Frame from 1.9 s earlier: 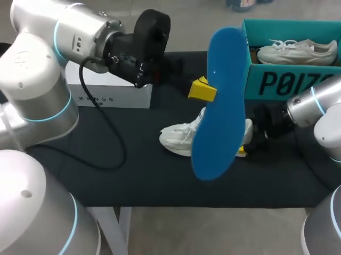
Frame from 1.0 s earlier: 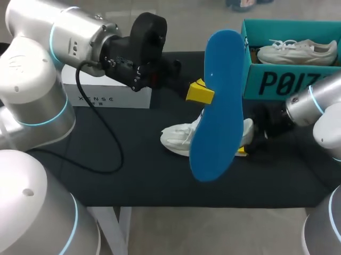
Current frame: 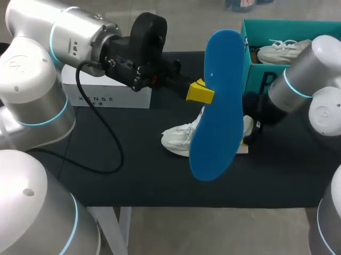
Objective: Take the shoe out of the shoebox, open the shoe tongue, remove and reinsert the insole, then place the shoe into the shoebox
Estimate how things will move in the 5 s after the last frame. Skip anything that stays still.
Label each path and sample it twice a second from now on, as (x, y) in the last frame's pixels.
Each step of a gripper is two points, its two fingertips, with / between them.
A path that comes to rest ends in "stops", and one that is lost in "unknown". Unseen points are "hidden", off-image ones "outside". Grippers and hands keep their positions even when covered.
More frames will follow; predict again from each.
robot's right gripper: (242, 144)/(247, 125) (242, 135)/(243, 114) (241, 134)/(240, 113) stops

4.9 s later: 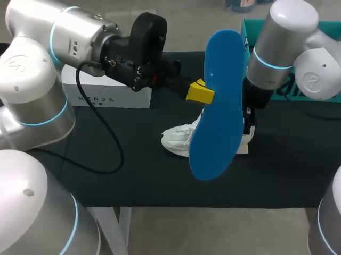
white sneaker: (208, 134) (208, 134) (208, 134) (208, 134) (208, 134) (208, 134) (208, 134) (208, 134) (207, 129) (206, 117) (207, 110)
robot's right gripper: (241, 135)/(241, 113) (241, 135)/(241, 113) (241, 130)/(240, 108) (231, 125)/(231, 104) (229, 125)/(229, 104) (221, 131)/(222, 110) (219, 127)/(219, 115) (218, 123)/(218, 122) (218, 123)/(219, 122) (221, 110)/(221, 109) (217, 110)/(218, 110)

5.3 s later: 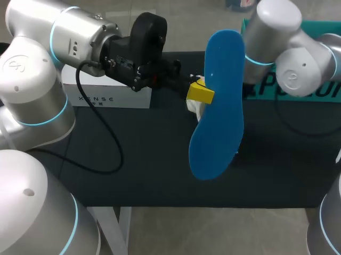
blue and black insole: (218, 107) (218, 107) (218, 107) (218, 107) (218, 107) (218, 107) (218, 107) (215, 99) (209, 86) (209, 76) (209, 67)
white sneaker: (209, 112) (209, 120) stops
robot's left gripper: (212, 97)/(211, 97) (212, 97)/(211, 97) (212, 97)/(211, 97) (212, 97)/(211, 97) (212, 97)/(211, 97) (212, 97)/(211, 97) (212, 97)/(211, 97) (212, 97)/(211, 97) (202, 83)/(202, 83) (195, 84)/(195, 84) (203, 66)/(202, 67)
robot's right gripper: (219, 113)/(220, 113) (218, 118)/(219, 118) (214, 115)/(215, 115) (204, 107)/(217, 110) (209, 92)/(230, 105) (228, 55)/(239, 77) (248, 13)/(247, 44) (252, 15)/(249, 45) stops

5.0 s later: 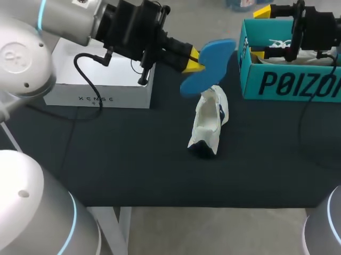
blue and black insole: (209, 67) (210, 68) (211, 69) (212, 63) (218, 59) (220, 60) (217, 62) (218, 63) (220, 60) (219, 55) (221, 56)
robot's left gripper: (203, 66)/(202, 67) (197, 59)/(197, 60) (201, 65)/(200, 66) (205, 66)/(205, 66) (211, 63)/(211, 64) (211, 63)/(211, 64) (208, 65)/(208, 66) (212, 64)/(211, 65) (214, 67)/(213, 67) (213, 59)/(213, 59) (214, 58)/(214, 59)
robot's right gripper: (253, 17)/(250, 48) (253, 17)/(250, 47) (253, 17)/(250, 48) (250, 20)/(247, 51) (244, 22)/(242, 53) (243, 21)/(247, 52) (245, 19)/(254, 48) (239, 17)/(258, 45) (236, 17)/(259, 41) (233, 24)/(253, 50) (230, 24)/(246, 51)

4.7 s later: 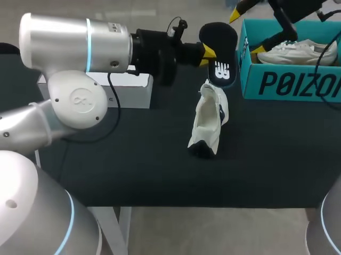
blue and black insole: (220, 54) (222, 57) (223, 57) (225, 56) (223, 56) (222, 58) (219, 62) (217, 64) (215, 64) stops
robot's left gripper: (214, 56)/(214, 57) (215, 59)/(215, 60) (218, 57)/(218, 57) (218, 58)/(218, 59) (218, 59)/(217, 59) (215, 60)/(215, 61) (214, 62)/(213, 62) (209, 68)/(209, 69) (211, 64)/(211, 65) (207, 70)/(207, 70) (208, 68)/(208, 68)
robot's right gripper: (229, 23)/(248, 49) (230, 25)/(246, 52) (228, 33)/(237, 52) (231, 37)/(237, 52) (231, 39)/(236, 53) (232, 38)/(237, 53) (232, 39)/(237, 53) (230, 19)/(249, 47) (218, 27)/(249, 43) (213, 33)/(248, 39) (210, 31)/(246, 35)

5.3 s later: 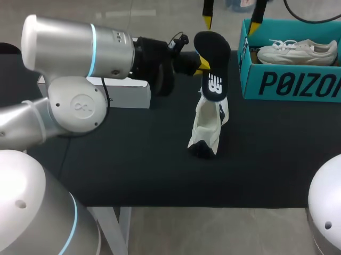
blue and black insole: (214, 64) (214, 67) (214, 67) (213, 66) (212, 64) (211, 63) (211, 63) (212, 61) (215, 64) (219, 65) (221, 65)
robot's left gripper: (208, 67)/(207, 68) (209, 69)/(208, 70) (208, 70)/(208, 70) (209, 71)/(209, 71) (207, 69)/(206, 69) (204, 64)/(204, 64) (205, 66)/(205, 66) (206, 63)/(205, 63) (210, 66)/(209, 66) (211, 64)/(211, 65) (216, 68)/(216, 69)
robot's right gripper: (211, 29)/(246, 34) (214, 27)/(249, 33) (215, 27)/(251, 34) (212, 29)/(248, 36) (212, 22)/(245, 35) (232, 28)/(257, 48) (231, 26)/(246, 51) (229, 28)/(239, 54) (227, 36)/(229, 55) (222, 43)/(223, 53) (222, 46)/(223, 51)

